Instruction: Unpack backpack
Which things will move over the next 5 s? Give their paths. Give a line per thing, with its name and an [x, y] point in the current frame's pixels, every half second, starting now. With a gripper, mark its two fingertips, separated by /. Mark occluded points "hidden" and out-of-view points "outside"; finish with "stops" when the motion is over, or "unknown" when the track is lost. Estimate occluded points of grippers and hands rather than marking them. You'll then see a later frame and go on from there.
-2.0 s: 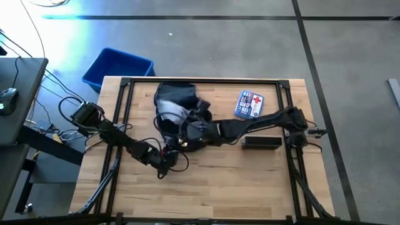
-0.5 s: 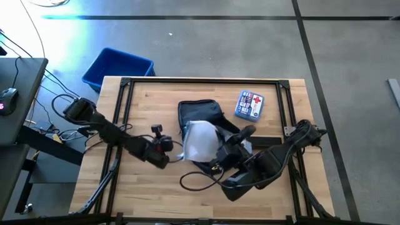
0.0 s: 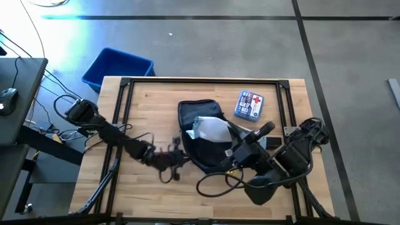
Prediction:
dark navy backpack: [206, 135] [198, 129] [190, 123] [182, 116] [180, 115] [179, 112] [179, 109] [179, 106] stops
clear zipper pouch with blue trim: [224, 133] [218, 139] [212, 146] [206, 153] [194, 137] [190, 133] [199, 144] [208, 155] [210, 157] stops
robot's left gripper: [195, 157]/[195, 157] [178, 119]/[178, 119] [158, 100]/[158, 100] [155, 111]/[155, 111] [163, 128]/[163, 128] [162, 125]/[162, 125] [166, 145]/[166, 145] [176, 172]/[176, 172] [188, 184]/[188, 184] [192, 183]/[191, 185] [195, 177]/[194, 179]
robot's right gripper: [230, 123]/[230, 123] [225, 128]/[225, 128] [221, 135]/[221, 135] [211, 146]/[211, 146] [189, 128]/[189, 128] [183, 110]/[183, 110] [197, 168]/[197, 168] [218, 177]/[218, 177] [229, 177]/[229, 174] [222, 197]/[218, 188] [217, 196]/[211, 188]

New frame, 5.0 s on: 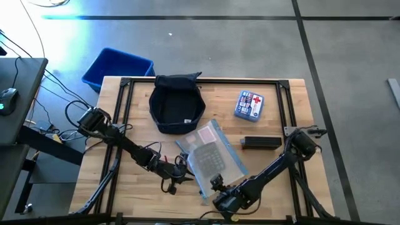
robot's left gripper: [195, 177]/[194, 179] [193, 178]/[192, 180] [193, 183]/[192, 185] [185, 185]/[184, 188] [197, 187]/[197, 189] [200, 186]/[200, 188] [202, 186]/[202, 189] [200, 187]/[200, 189] [201, 187]/[201, 190] [200, 192]/[200, 197] [201, 190]/[200, 195]
robot's right gripper: [217, 196]/[211, 188] [208, 193]/[204, 183] [196, 181]/[199, 171] [204, 187]/[206, 178] [202, 190]/[201, 181] [200, 198]/[200, 188] [204, 189]/[206, 179] [205, 187]/[205, 187] [200, 187]/[200, 187] stops

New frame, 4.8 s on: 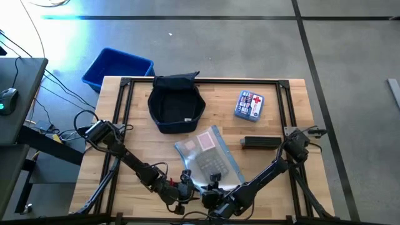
black calculator: [212, 164] [212, 165] [211, 165] [211, 165] [212, 165] [213, 165] [214, 164] [214, 164] [214, 159] [215, 155] [217, 157]
small pink eraser: [190, 145] [190, 145] [190, 145] [191, 144] [191, 144] [191, 145] [191, 146] [191, 144] [186, 151] [186, 153] [187, 154]
robot's left gripper: [201, 192]/[200, 198] [201, 184]/[201, 189] [199, 185]/[199, 185] [198, 187]/[198, 187] [199, 189]/[199, 189] [195, 185]/[195, 185] [195, 188]/[195, 188] [179, 165]/[179, 165] [160, 153]/[160, 153] [164, 168]/[164, 169] [183, 180]/[183, 185]
robot's right gripper: [201, 189]/[201, 187] [200, 188]/[200, 188] [202, 190]/[202, 190] [204, 193]/[204, 192] [200, 193]/[201, 188] [205, 192]/[205, 192] [206, 195]/[206, 195] [208, 197]/[208, 197] [222, 189]/[222, 189] [233, 181]/[233, 180] [240, 193]/[243, 185]

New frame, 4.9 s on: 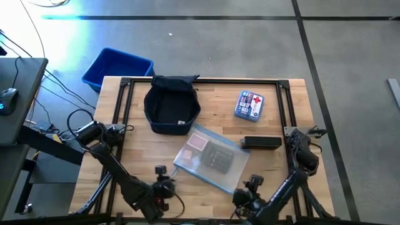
clear zipper pouch with blue trim: [211, 157] [211, 157] [212, 158] [214, 162] [213, 165] [214, 165] [213, 165] [208, 159] stops
black calculator: [217, 157] [217, 157] [218, 158] [219, 162] [218, 166] [218, 167] [218, 167] [216, 165] [215, 171] [219, 188] [221, 180]
black rectangular case: [262, 142] [262, 142] [262, 142] [262, 142] [262, 142] [262, 142] [262, 142] [261, 137] [261, 131] stops
robot's left gripper: [177, 180]/[177, 184] [191, 166]/[190, 171] [192, 160]/[192, 161] [193, 176]/[193, 176] [198, 179]/[198, 179] [199, 180]/[199, 180] [199, 180]/[199, 180] [199, 180]/[199, 180] [196, 175]/[196, 175] stops
robot's right gripper: [241, 188]/[244, 182] [230, 197]/[234, 188] [208, 196]/[209, 188] [219, 178]/[222, 173] [207, 186]/[209, 180] [203, 180]/[207, 170] [205, 169]/[209, 163] [214, 164]/[214, 164] [214, 181]/[214, 181] [219, 199]/[219, 199] [225, 194]/[225, 194]

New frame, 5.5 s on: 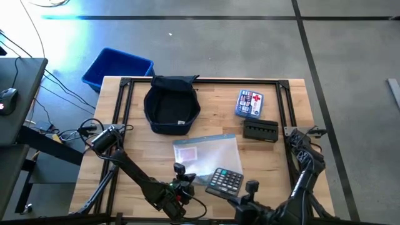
clear zipper pouch with blue trim: [208, 160] [208, 160] [208, 161] [208, 161] [208, 161] [205, 159] [201, 158] [198, 157] stops
black calculator: [224, 184] [227, 146] [229, 114] [224, 110] [219, 106] stops
robot's right gripper: [229, 199]/[229, 198] [218, 172]/[218, 172] [217, 122]/[217, 122] [211, 116]/[212, 114] [213, 127]/[215, 119] [206, 190]/[208, 183] [201, 186]/[205, 176] [199, 179]/[204, 167] [206, 183]/[208, 176] [244, 181]/[250, 177] [270, 169]/[276, 167]

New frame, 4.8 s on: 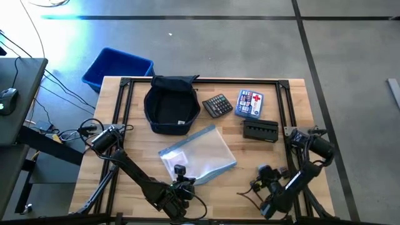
clear zipper pouch with blue trim: [197, 156] [197, 156] [199, 159] [201, 162] [198, 163] [193, 163] [190, 162] stops
small light blue eraser: [262, 168] [273, 166] [276, 167] [276, 167] [276, 167] [276, 167] [276, 167] [276, 167] [276, 167] hidden hidden
small pink eraser: hidden hidden hidden hidden hidden hidden hidden [239, 191] [250, 180] hidden hidden
robot's left gripper: [196, 178]/[196, 178] [196, 178]/[196, 178] [196, 180]/[196, 180] [201, 188]/[201, 188] [201, 188]/[201, 188] [201, 188]/[201, 188] [198, 185]/[198, 185] stops
robot's right gripper: [262, 172]/[268, 170] [269, 171]/[282, 167] [218, 201]/[224, 186] [203, 191]/[209, 176] [193, 189]/[197, 174] [190, 187]/[193, 176] [195, 185]/[197, 178] [219, 196]/[221, 189] [255, 183]/[260, 179] [258, 166]/[264, 163] [270, 159]/[281, 156]

